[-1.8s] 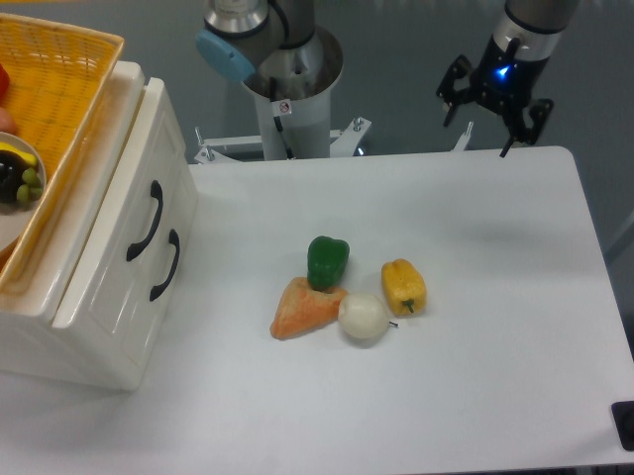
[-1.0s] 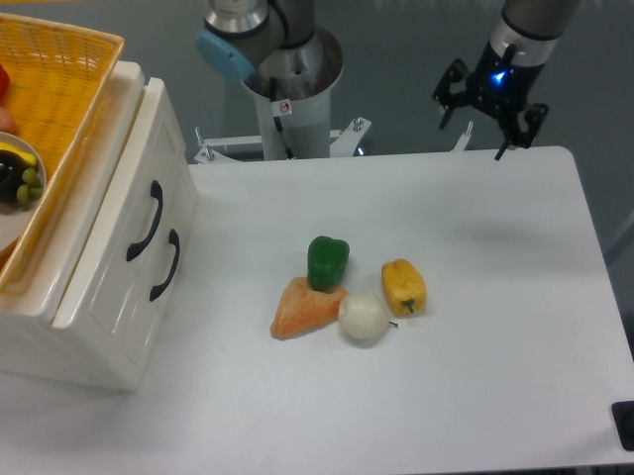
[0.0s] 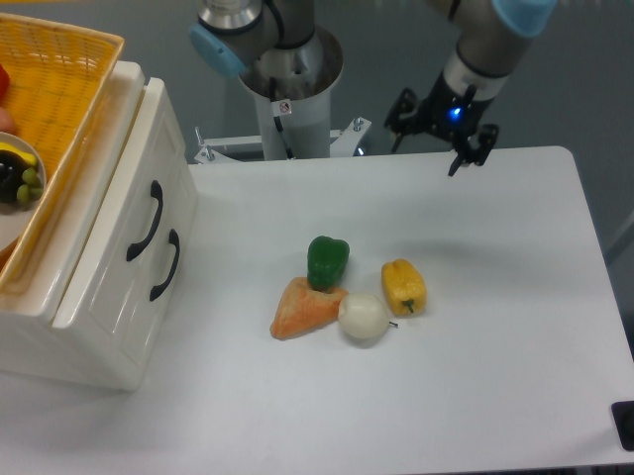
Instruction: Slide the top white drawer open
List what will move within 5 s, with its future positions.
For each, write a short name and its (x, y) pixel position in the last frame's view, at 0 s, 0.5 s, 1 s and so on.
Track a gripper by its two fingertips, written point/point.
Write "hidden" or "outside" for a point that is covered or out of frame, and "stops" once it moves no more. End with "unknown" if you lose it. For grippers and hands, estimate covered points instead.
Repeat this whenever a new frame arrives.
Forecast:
gripper: (448, 170)/(395, 148) (403, 193)/(348, 176) (362, 204)/(307, 193) (319, 212)/(263, 204) (292, 221)/(236, 216) (259, 232)/(200, 222) (239, 237)/(181, 225) (228, 238)/(170, 225) (216, 238)/(158, 224) (213, 238)/(155, 223) (209, 240)/(151, 224)

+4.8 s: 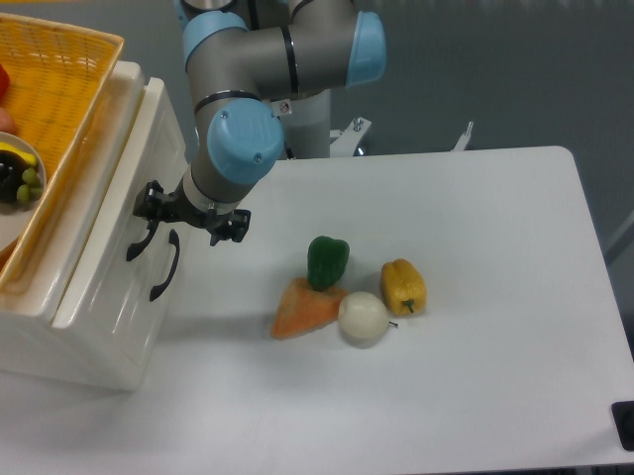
top white drawer with black handle: (121, 213) (121, 213) (121, 213) (121, 213) (123, 214) (127, 215) (130, 216) (136, 217) (143, 218) (147, 219) (149, 220)
gripper: (210, 239)/(153, 223) (206, 239)/(149, 224) (206, 240)/(149, 224) (206, 241)/(149, 225) (211, 245)/(154, 229) (221, 246)/(165, 228) (223, 247)/(167, 228) (236, 249)/(180, 231) (253, 251)/(197, 234) (263, 252)/(207, 235) (269, 250)/(212, 234)

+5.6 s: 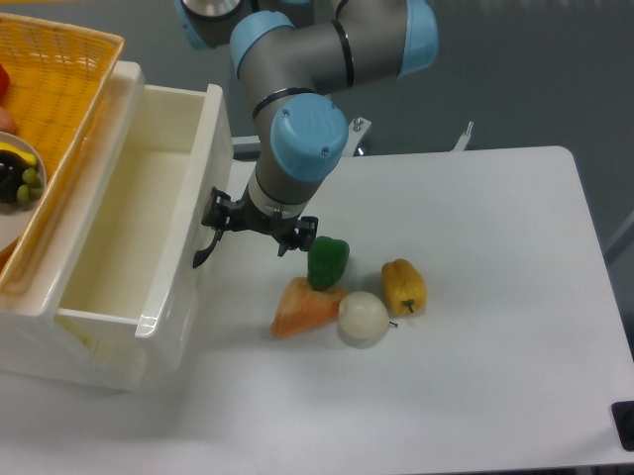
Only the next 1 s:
gripper: (278, 250)/(221, 235) (288, 249)/(231, 233) (332, 246)/(275, 228)

